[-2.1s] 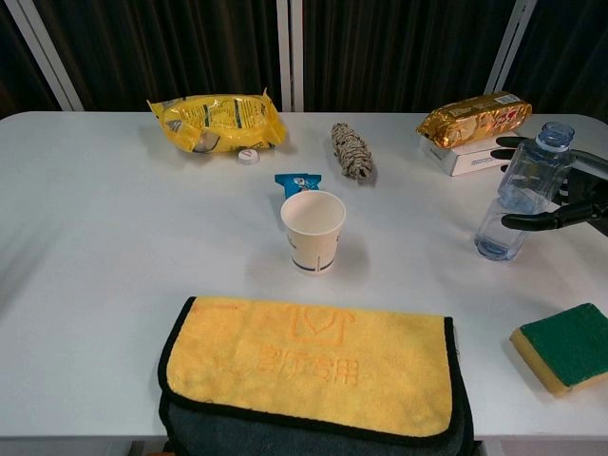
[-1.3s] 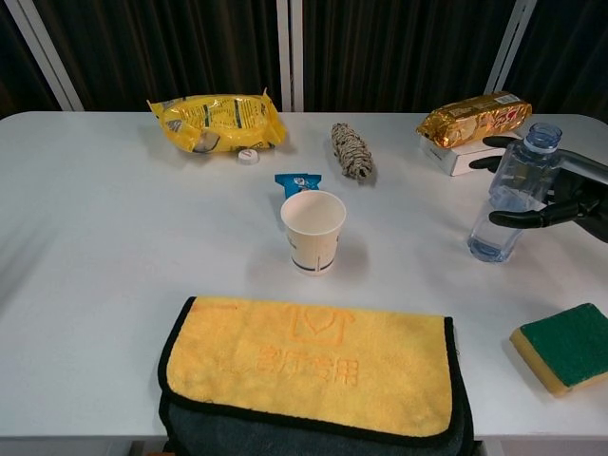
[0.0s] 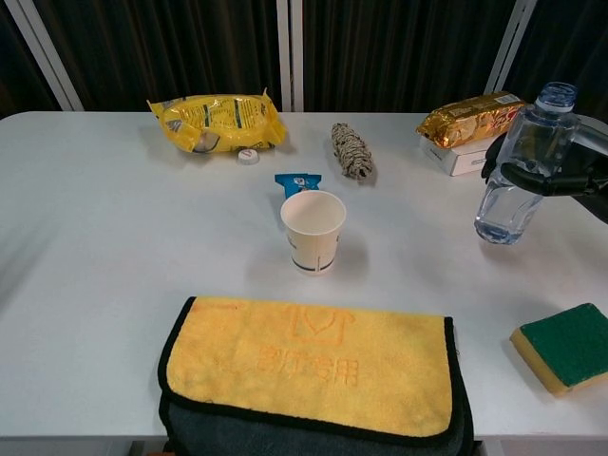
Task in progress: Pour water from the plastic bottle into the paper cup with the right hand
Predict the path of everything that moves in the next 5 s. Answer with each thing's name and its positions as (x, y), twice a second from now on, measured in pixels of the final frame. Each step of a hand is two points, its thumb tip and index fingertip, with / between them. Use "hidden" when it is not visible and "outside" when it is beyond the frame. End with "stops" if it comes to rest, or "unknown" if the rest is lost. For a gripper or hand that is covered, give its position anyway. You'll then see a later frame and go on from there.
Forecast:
clear plastic water bottle: (527, 163) (489, 153) (435, 153) (398, 158) (383, 162) (373, 166) (370, 164) (367, 162) (366, 160) (369, 158) (369, 156)
right robot hand: (502, 168)/(488, 152) (463, 165)/(449, 145) (414, 173)/(404, 135) (382, 183)/(372, 128) (375, 188)/(352, 137) (373, 191)/(345, 144) (373, 187)/(339, 145) (371, 184)/(336, 145) (371, 182)/(336, 143) (375, 180)/(340, 140) (374, 178)/(341, 136)

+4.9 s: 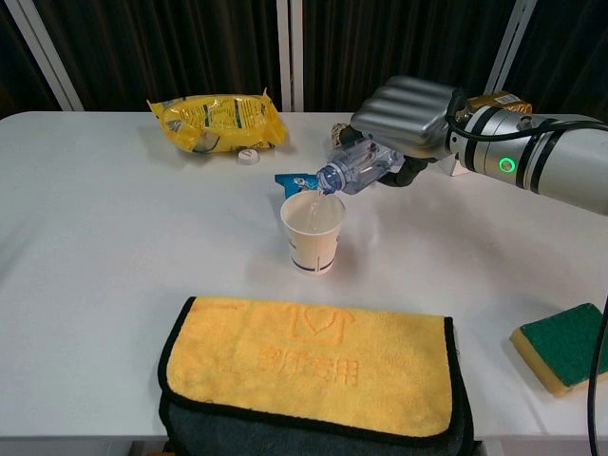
clear plastic water bottle: (370, 156) (385, 148) (425, 127) (497, 128) (511, 156) (503, 170) (489, 171) (490, 178) (502, 179) (509, 178) (514, 179)
right robot hand: (376, 178)/(341, 138) (378, 168)/(354, 130) (400, 142)/(389, 120) (468, 133)/(460, 116) (485, 158)/(475, 142) (478, 173)/(468, 157) (464, 175)/(455, 158) (465, 182)/(456, 166) (473, 189)/(463, 157) (473, 208)/(479, 131) (496, 219)/(506, 129)

